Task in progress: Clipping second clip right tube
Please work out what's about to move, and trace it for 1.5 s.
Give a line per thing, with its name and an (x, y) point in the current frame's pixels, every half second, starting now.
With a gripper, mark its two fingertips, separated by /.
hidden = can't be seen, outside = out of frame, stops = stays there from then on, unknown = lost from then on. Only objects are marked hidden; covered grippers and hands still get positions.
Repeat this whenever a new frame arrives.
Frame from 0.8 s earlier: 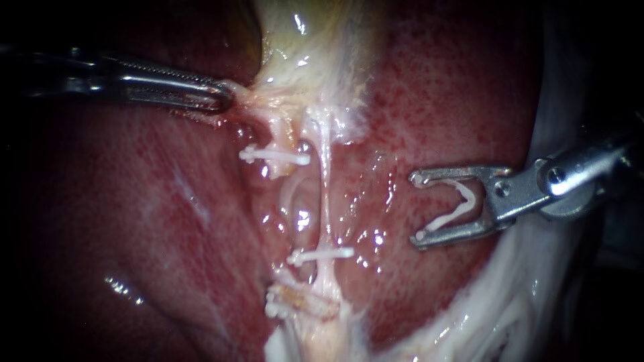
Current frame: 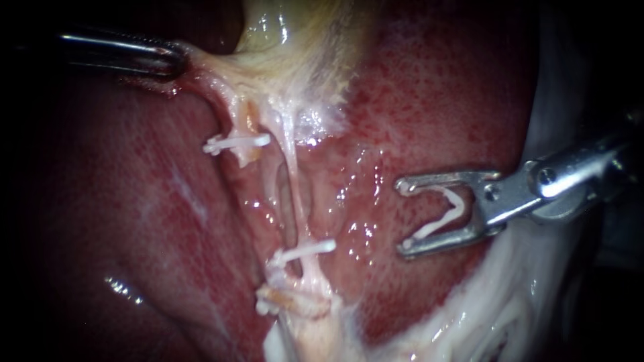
white surgical clip: (438, 214) (368, 215) (324, 227) (307, 239)
right gripper: (396, 186)/(399, 250) (334, 194)/(328, 248) (291, 211)/(289, 258) (266, 230)/(272, 272)

